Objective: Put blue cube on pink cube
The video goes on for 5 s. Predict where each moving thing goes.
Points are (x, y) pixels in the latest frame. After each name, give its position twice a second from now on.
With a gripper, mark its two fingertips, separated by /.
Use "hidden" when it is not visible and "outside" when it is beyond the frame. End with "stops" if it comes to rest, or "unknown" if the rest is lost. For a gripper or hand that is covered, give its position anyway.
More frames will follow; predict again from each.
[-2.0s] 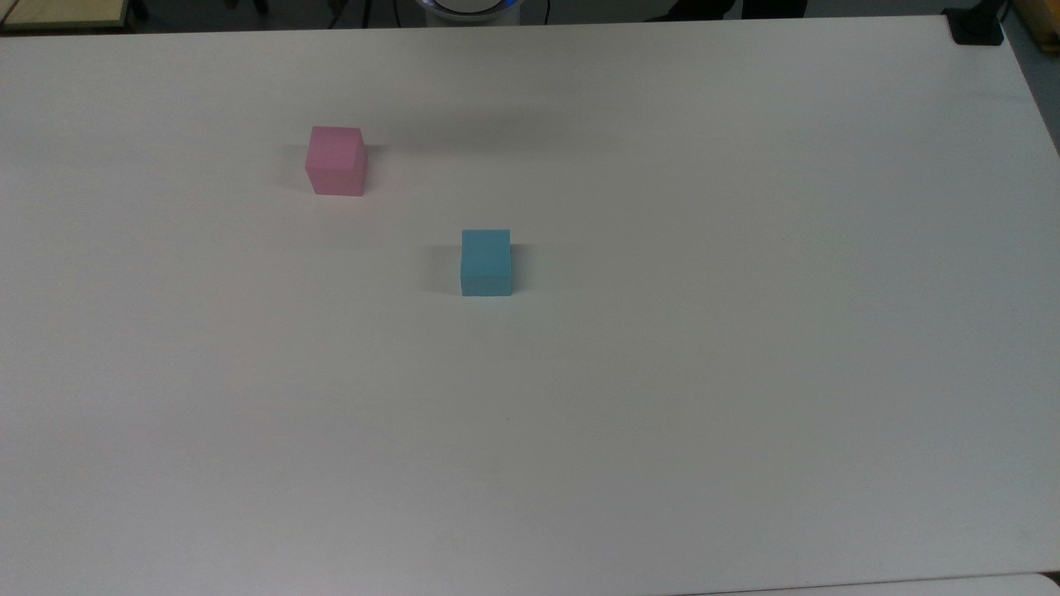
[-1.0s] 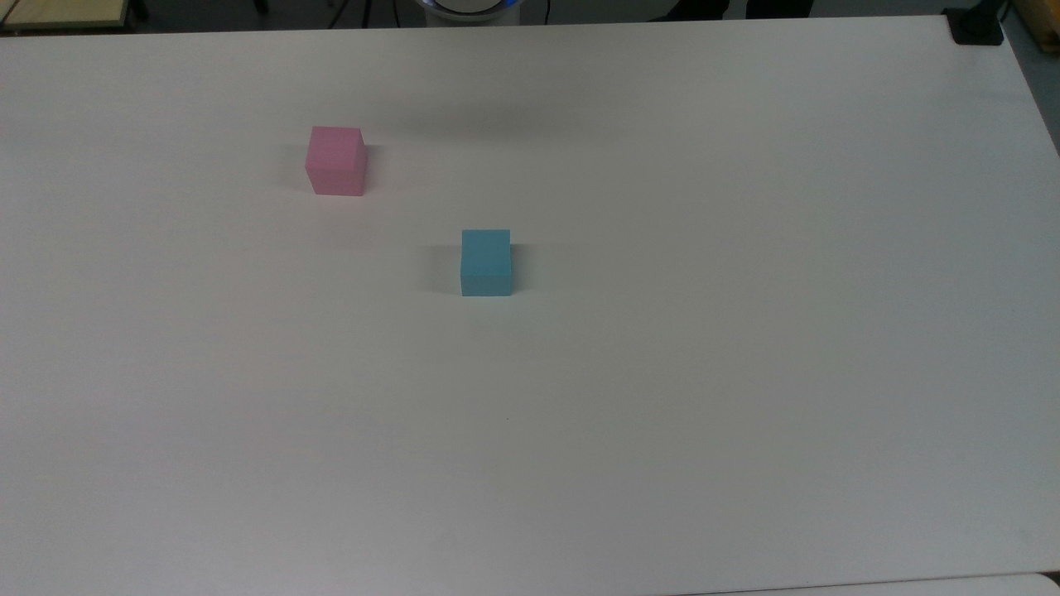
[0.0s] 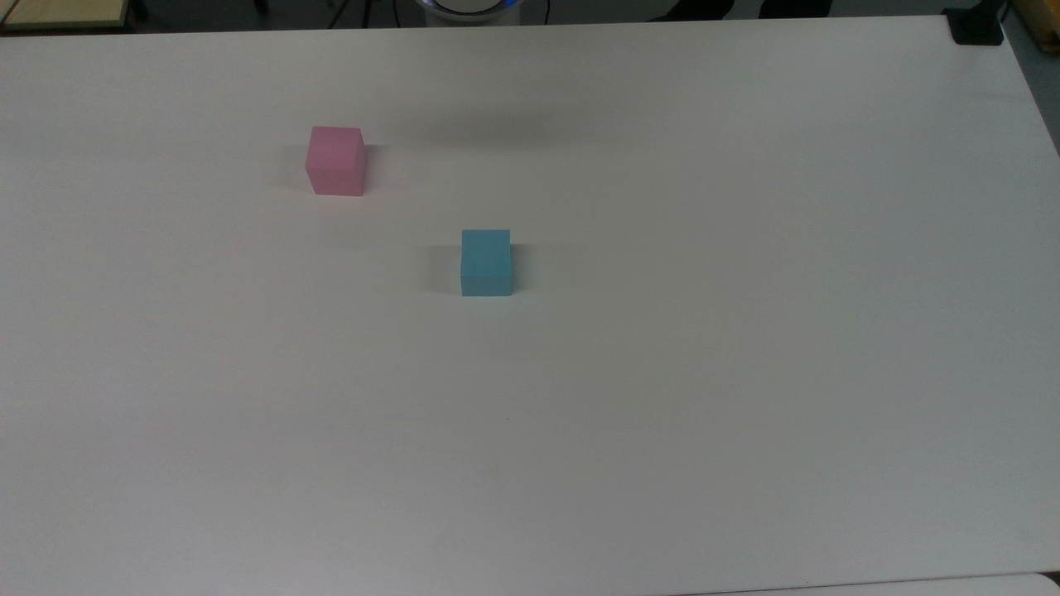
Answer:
black two-finger gripper: outside outside outside outside outside outside (335, 66)/(432, 65) (410, 164)/(498, 159) (436, 218)/(519, 218) (453, 244)/(532, 247) (457, 254)/(536, 258)

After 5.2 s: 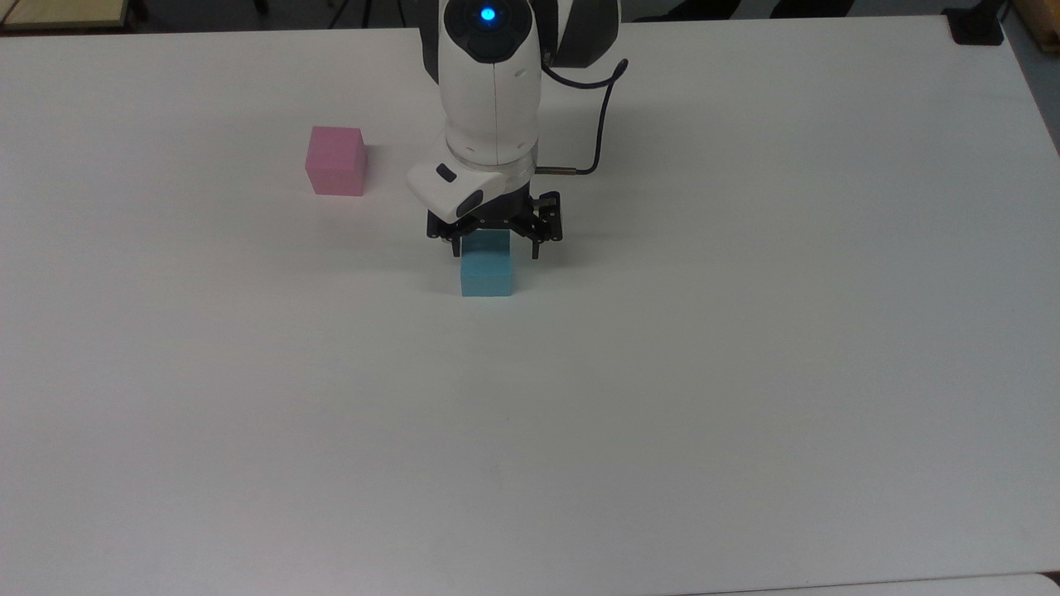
blue cube: (487, 263) (489, 264) (487, 255) (445, 193) (377, 97) (332, 65) (315, 77) (329, 111) (331, 124) (328, 132) (321, 129)
black two-finger gripper: (455, 255)/(535, 258) (460, 259)/(528, 262) (461, 251)/(511, 254) (419, 185)/(471, 192) (345, 87)/(403, 98) (297, 53)/(358, 63) (282, 65)/(339, 73) (300, 100)/(352, 108) (303, 113)/(354, 122) (298, 121)/(349, 131) (289, 122)/(344, 128)

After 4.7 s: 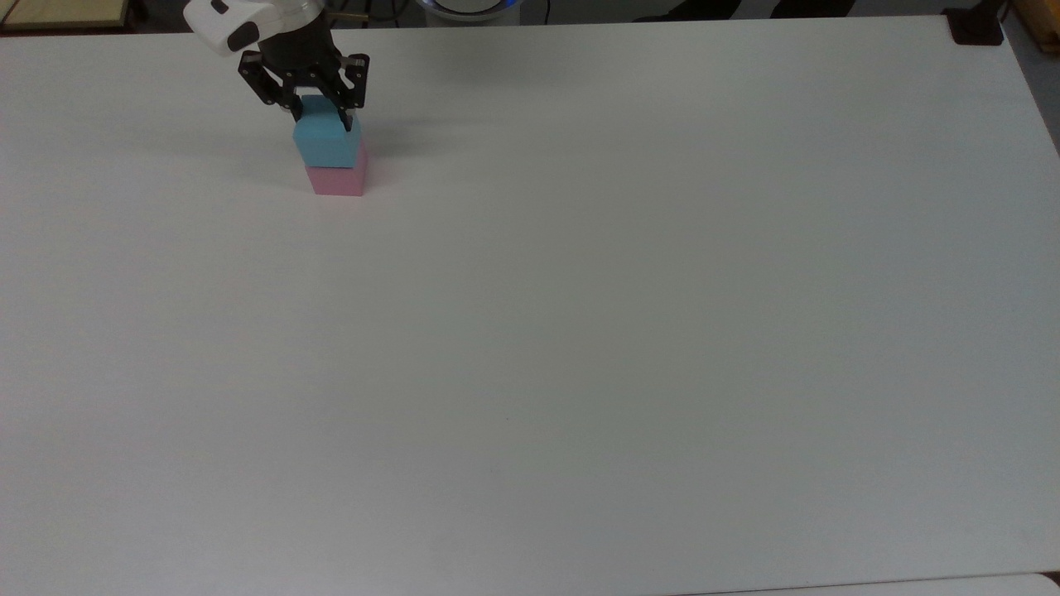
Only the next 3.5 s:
black two-finger gripper: (296, 121)/(348, 131) (285, 122)/(341, 126) (275, 105)/(345, 113) (268, 94)/(348, 104) outside outside (308, 41)/(411, 53) (308, 41)/(411, 53)

